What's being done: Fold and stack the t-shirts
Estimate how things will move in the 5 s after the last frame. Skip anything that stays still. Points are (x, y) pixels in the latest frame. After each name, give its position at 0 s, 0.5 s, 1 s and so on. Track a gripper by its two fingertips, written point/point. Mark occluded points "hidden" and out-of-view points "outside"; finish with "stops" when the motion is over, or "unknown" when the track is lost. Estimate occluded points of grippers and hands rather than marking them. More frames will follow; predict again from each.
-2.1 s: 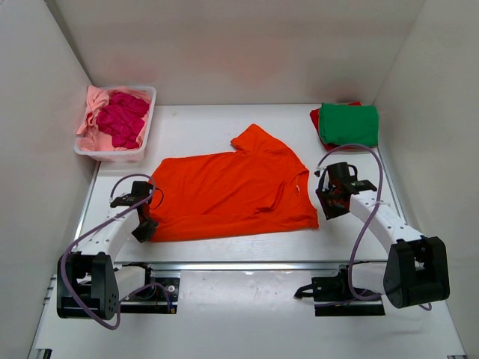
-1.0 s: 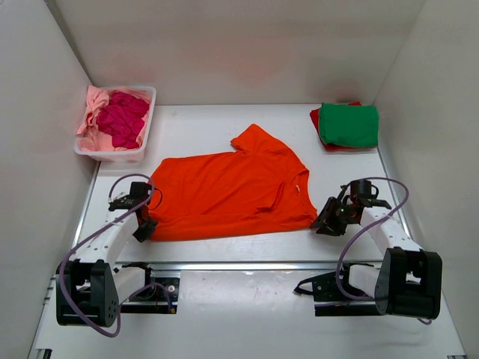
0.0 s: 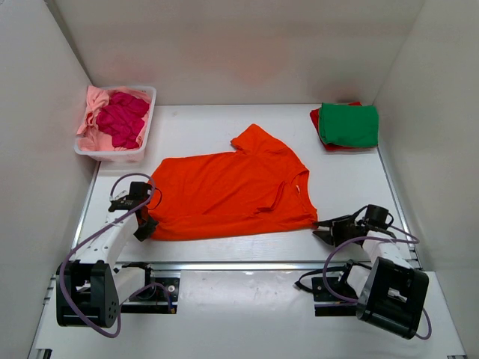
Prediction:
orange t-shirt: (234, 191) (234, 191) (234, 191) (234, 191) (237, 189) (237, 193) (237, 194) (237, 194) (252, 193) stops
robot's left gripper: (148, 235)/(148, 235) (148, 235)/(148, 235) (148, 235)/(148, 235) (148, 235)/(148, 235) (149, 235)/(149, 235) (147, 234)/(147, 234) (140, 190)/(147, 184) (146, 179)/(156, 173) (146, 162)/(157, 157) (170, 166)/(179, 159) (190, 167)/(196, 160)
robot's right gripper: (314, 223)/(315, 231) (323, 219)/(322, 229) (320, 220)/(319, 229) (316, 223)/(316, 225) (333, 211)/(334, 213) (327, 231)/(337, 235) (317, 184)/(327, 188) (284, 163)/(293, 165) (310, 175)/(319, 178) stops

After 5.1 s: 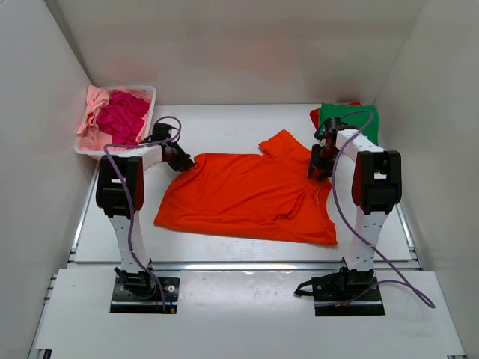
robot's left gripper: (194, 167)/(195, 166) (205, 162)/(206, 162) (174, 183)/(182, 179) (204, 173)/(207, 171) (209, 179)/(215, 176) (209, 182)/(215, 178) (213, 181)/(213, 181) (180, 162)/(180, 162) (171, 136)/(171, 136) (166, 141)/(166, 141) (167, 145)/(167, 145)
robot's right gripper: (310, 177)/(319, 180) (309, 177)/(319, 180) (309, 177)/(318, 180) (308, 177)/(317, 180) (308, 177)/(317, 180) (308, 177)/(317, 180) (308, 177)/(317, 180) (306, 177)/(316, 180) (302, 178)/(312, 181) (295, 155)/(308, 157) (281, 131)/(296, 133)

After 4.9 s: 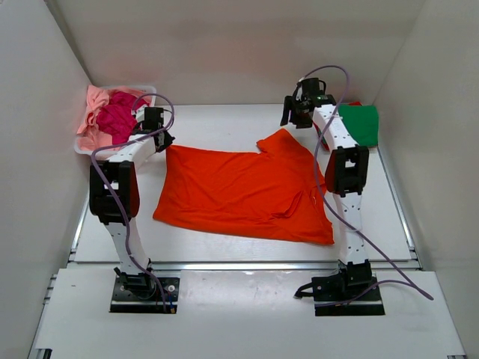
orange t-shirt: (248, 191) (248, 191) (248, 191) (248, 191) (248, 195) (248, 200) (248, 205) (248, 207) stops
robot's left gripper: (167, 144)/(167, 144) (170, 147)/(170, 147) (170, 150)/(170, 150) (165, 149)/(165, 149) (162, 152)/(162, 152) (162, 164)/(162, 164) (158, 177)/(158, 177) (156, 193)/(156, 193) (154, 194)/(154, 194) (155, 204)/(155, 204) (151, 185)/(158, 180)
robot's right gripper: (282, 125)/(297, 128) (279, 132)/(293, 135) (281, 135)/(283, 135) (288, 136)/(289, 136) (296, 131)/(297, 131) (292, 164)/(294, 164) (297, 184)/(299, 184) (300, 201)/(301, 201) (303, 203)/(304, 203) (299, 222)/(301, 222) (293, 226)/(300, 226)

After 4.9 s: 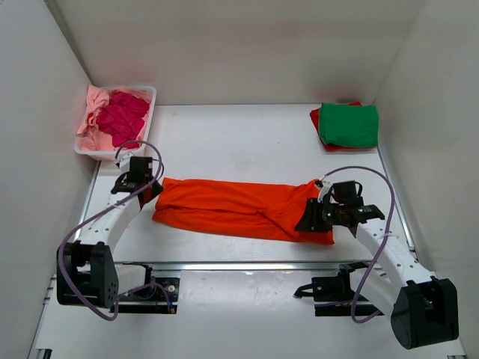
orange t-shirt: (246, 209) (246, 209) (241, 205) (227, 196) (227, 200) (227, 197) (226, 193) (226, 190) (228, 186) (234, 182) (242, 179)
robot's left gripper: (151, 194)/(157, 189) (177, 185)/(183, 182) (187, 210)/(191, 209) (213, 244)/(217, 243) (225, 162)/(229, 159) (233, 157)/(236, 155) (232, 151)/(235, 149) (229, 149)/(232, 147) (227, 147)/(231, 145) (219, 143)/(222, 141) (225, 130)/(229, 127)
robot's right gripper: (295, 229)/(301, 229) (295, 213)/(304, 215) (287, 185)/(298, 187) (241, 148)/(252, 149) (268, 139)/(273, 139) (231, 238)/(233, 238) (250, 230)/(251, 230) (232, 226)/(233, 225) (219, 236)/(220, 235) (257, 210)/(258, 209) (254, 225)/(257, 224)

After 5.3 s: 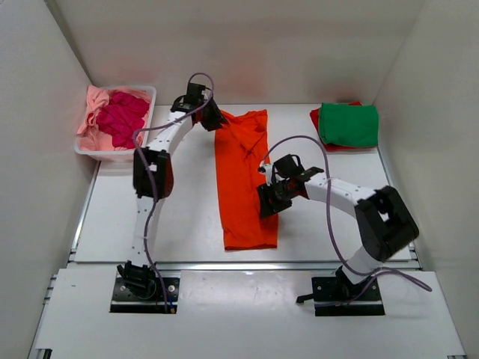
robot's left gripper: (223, 126)/(228, 123) (214, 214)/(224, 211) (213, 230)/(221, 225) (225, 237)/(235, 233) (231, 244)/(236, 243) (224, 247)/(235, 245) (233, 244)/(234, 244) (225, 246)/(226, 246) (218, 249)/(218, 249) (217, 255)/(218, 254) (218, 217)/(220, 216)
robot's right gripper: (260, 217)/(269, 213) (273, 234)/(286, 237) (272, 238)/(284, 243) (267, 233)/(278, 239) (266, 234)/(277, 238) (267, 234)/(277, 238) (268, 235)/(277, 238) (268, 244)/(274, 246) (273, 248)/(274, 248) (275, 253)/(276, 253) (271, 222)/(273, 223)

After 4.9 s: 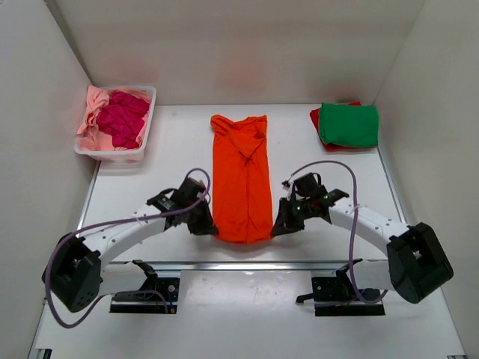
orange t-shirt: (242, 180) (244, 169) (245, 165) (245, 165) (245, 165) (245, 165) (245, 165) (244, 164) stops
robot's left gripper: (216, 233)/(218, 232) (220, 177)/(223, 176) (216, 164)/(219, 162) (229, 180)/(235, 177) (221, 178)/(229, 174) (222, 177)/(231, 173) (228, 177)/(228, 177) (222, 171)/(222, 171) (221, 158)/(221, 158) (216, 155)/(218, 154) (201, 171)/(207, 167)
robot's right gripper: (271, 234)/(273, 234) (275, 184)/(276, 184) (271, 165)/(272, 165) (271, 166)/(272, 167) (271, 170)/(272, 170) (271, 169)/(272, 170) (271, 171)/(272, 172) (271, 157)/(272, 158) (270, 160)/(271, 161) (266, 154)/(269, 155) (281, 163)/(292, 168)

